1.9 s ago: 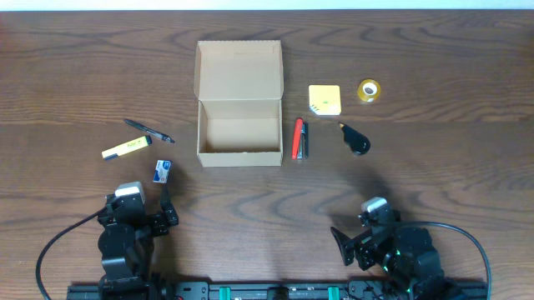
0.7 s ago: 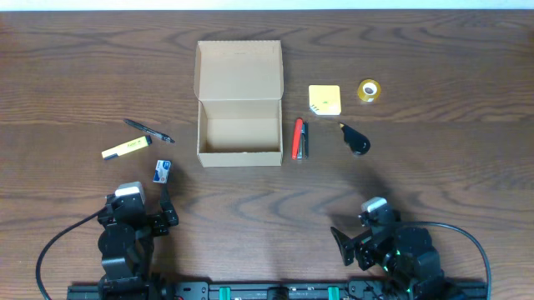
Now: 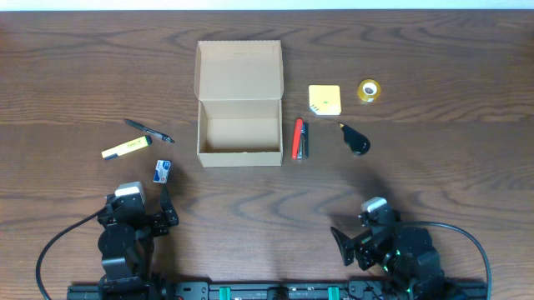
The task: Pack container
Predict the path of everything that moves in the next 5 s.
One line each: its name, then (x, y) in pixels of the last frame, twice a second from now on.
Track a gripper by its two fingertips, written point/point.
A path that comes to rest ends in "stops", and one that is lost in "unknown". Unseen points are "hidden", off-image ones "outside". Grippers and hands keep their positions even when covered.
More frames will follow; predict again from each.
robot's right gripper: (333, 229)/(368, 210) (327, 214)/(362, 191) (329, 198)/(351, 195) (323, 198)/(341, 195) (305, 175)/(336, 174) (295, 142)/(332, 140) (289, 139)/(321, 136) (289, 141)/(319, 137) (292, 141)/(318, 138) (300, 140)/(313, 139) (305, 142)/(313, 142)

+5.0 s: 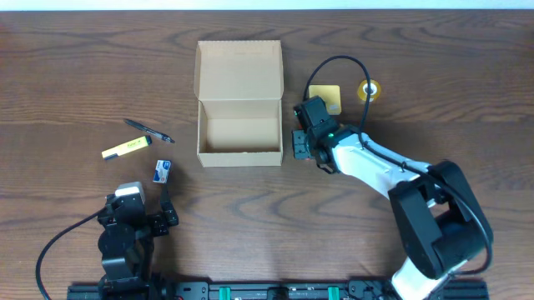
red stapler: (303, 139) (311, 106) (274, 115) (236, 124) hidden hidden hidden hidden hidden hidden hidden
robot's right gripper: (305, 142)/(313, 142) (308, 109)/(316, 106) (244, 128)/(248, 119) (238, 131)/(240, 123) (236, 127)/(235, 119) (232, 125)/(231, 117) (232, 126)/(231, 117) (230, 125)/(230, 117) (230, 129)/(230, 121) stops

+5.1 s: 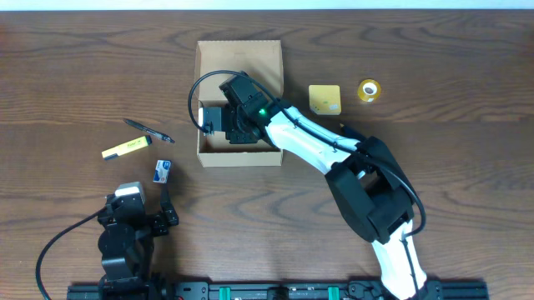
robot's right gripper: (230, 131)/(230, 117) (231, 132)/(230, 116) (241, 142)/(244, 123) (249, 146)/(258, 126) (262, 133)/(276, 114) (327, 89)/(355, 77) (313, 103)/(349, 94) (311, 92)/(346, 92) (310, 94)/(345, 95) (308, 98)/(343, 98) (313, 99)/(339, 99)

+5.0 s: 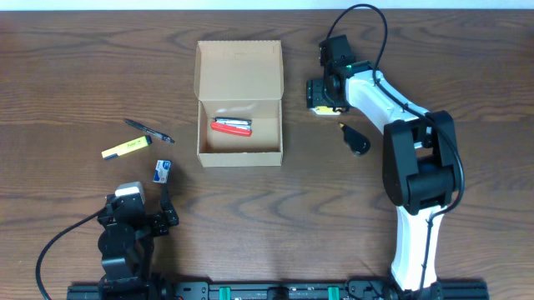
yellow sticky note pad: (325, 100) (317, 76) (253, 95) (221, 136) hidden hidden hidden hidden hidden hidden hidden
robot's right gripper: (313, 99)/(339, 99) (308, 75)/(338, 74) (229, 102)/(262, 97) (203, 134)/(235, 133) (210, 130)/(241, 131) (215, 136)/(245, 136) (217, 139)/(247, 139) (216, 139)/(246, 139) (218, 146)/(246, 145) stops

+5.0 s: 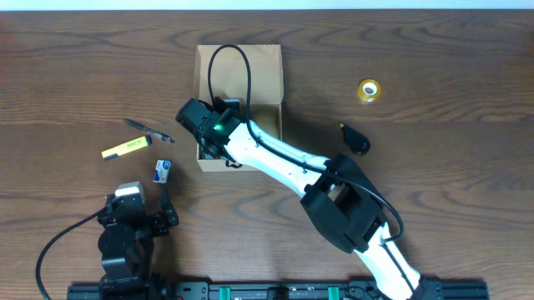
robot's right gripper: (217, 146)/(248, 144) (216, 147)/(252, 145) (223, 147)/(246, 144) (224, 142)/(240, 140) (233, 126)/(233, 126) (237, 114)/(237, 114) (239, 113)/(239, 113) (241, 117)/(241, 117) (246, 125)/(246, 125) (249, 133)/(249, 133) (250, 134)/(250, 134)

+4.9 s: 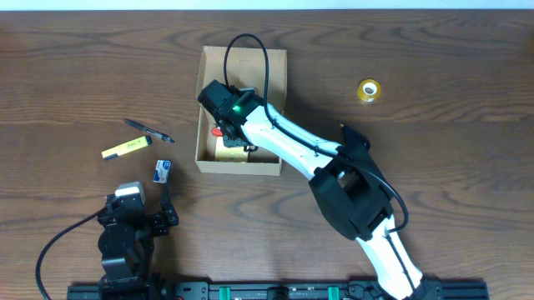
robot's right gripper: (250, 134)/(250, 134) (250, 131)/(250, 131) (253, 141)/(253, 141) (251, 141)/(251, 141) (239, 129)/(239, 129) (240, 122)/(240, 122) (249, 120)/(249, 120) (256, 131)/(256, 131) (253, 131)/(253, 131) (256, 133)/(256, 133) (254, 138)/(254, 138)

